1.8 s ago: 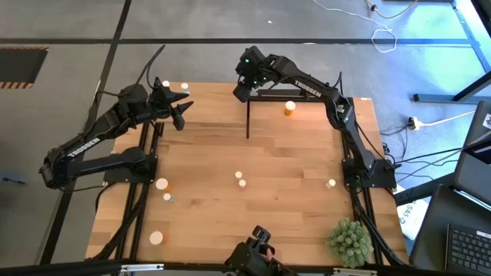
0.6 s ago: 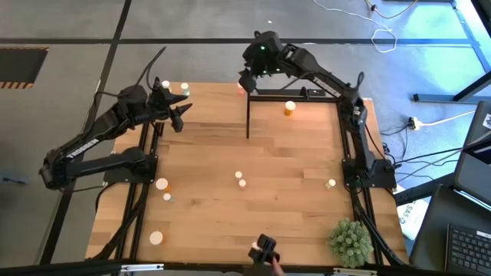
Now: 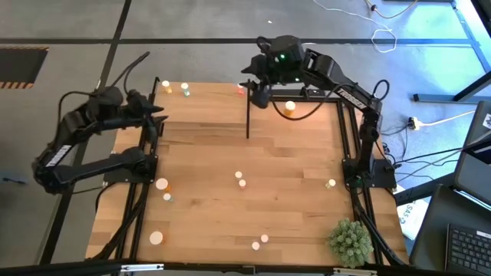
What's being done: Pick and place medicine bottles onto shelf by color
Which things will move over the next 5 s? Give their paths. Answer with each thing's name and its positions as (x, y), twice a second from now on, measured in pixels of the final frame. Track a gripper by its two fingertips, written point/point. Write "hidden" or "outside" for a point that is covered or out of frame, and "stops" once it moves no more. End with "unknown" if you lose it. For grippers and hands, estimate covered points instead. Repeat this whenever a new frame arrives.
robot's left gripper: (165, 110)/(168, 117) (156, 137)/(158, 144) (154, 147)/(156, 153) (157, 153)/(158, 159) (154, 161)/(151, 168) (154, 169)/(152, 176) (157, 168)/(155, 175) (157, 168)/(156, 175) (158, 166)/(157, 176) (161, 172)/(161, 185) (165, 174)/(169, 185)
robot's right gripper: (239, 85)/(241, 73) (241, 108)/(237, 96) (244, 112)/(241, 101) stops

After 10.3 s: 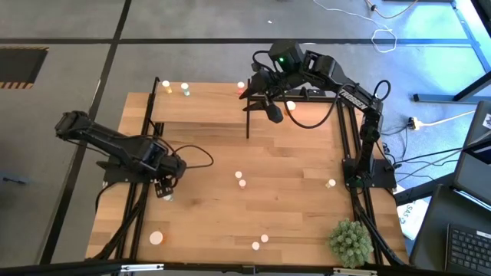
orange pill bottle with white cap: hidden hidden hidden (193, 120) (201, 103) hidden hidden hidden hidden hidden hidden
robot's left gripper: (164, 176)/(167, 186) (164, 164)/(169, 173) (173, 138)/(177, 149) (189, 111)/(192, 123) (200, 95)/(202, 107) (208, 98)/(209, 109) (212, 98)/(213, 108) stops
robot's right gripper: (243, 110)/(239, 99) (243, 111)/(239, 99) (245, 111)/(242, 100) (252, 101)/(251, 89) (254, 98)/(254, 87) (254, 98)/(254, 86) (254, 98)/(254, 86) (255, 90)/(256, 79) stops

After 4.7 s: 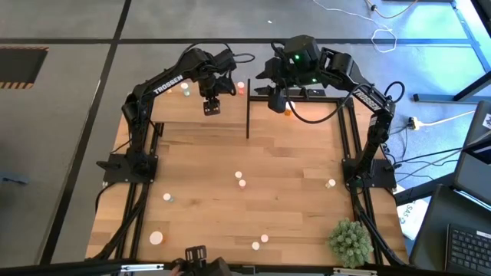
robot's left gripper: (213, 98)/(214, 108) (214, 99)/(215, 109) (216, 98)/(217, 108) (215, 93)/(216, 105) (215, 91)/(216, 105) (212, 112)/(213, 126) (217, 111)/(219, 121) (216, 110)/(216, 111) (217, 114)/(217, 114) (217, 108)/(217, 108) (216, 101)/(216, 101)

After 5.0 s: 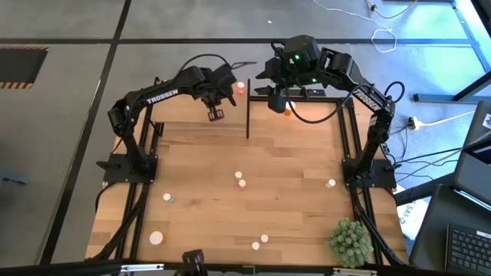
robot's left gripper: (216, 101)/(216, 101) (216, 107)/(216, 107) (209, 108)/(209, 108) (210, 105)/(210, 105) (212, 100)/(212, 100) (213, 97)/(213, 97) (208, 95)/(208, 95) (200, 102)/(200, 102) (182, 124)/(182, 124) (171, 134)/(171, 134) (162, 139)/(162, 139)
robot's right gripper: (254, 90)/(256, 79) (254, 90)/(256, 79) (254, 90)/(256, 79) (254, 90)/(256, 79) (254, 90)/(256, 79) (254, 90)/(256, 79) (254, 90)/(256, 79) (254, 90)/(256, 79) (253, 89)/(255, 77) (259, 125)/(256, 114) (272, 147)/(272, 136)

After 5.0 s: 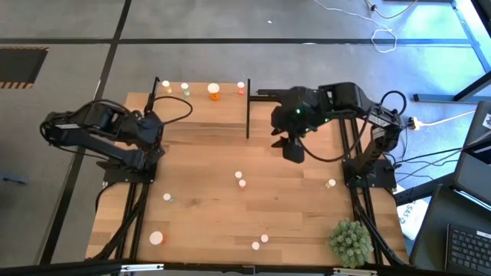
robot's right gripper: (272, 147)/(272, 136) (266, 153)/(271, 144) (262, 157)/(267, 150) (259, 171)/(268, 168) (245, 178)/(253, 176) (245, 177)/(252, 174) (246, 177)/(252, 174) (243, 183)/(252, 179) (235, 179)/(244, 177) (240, 172)/(249, 168) (235, 184)/(245, 179)

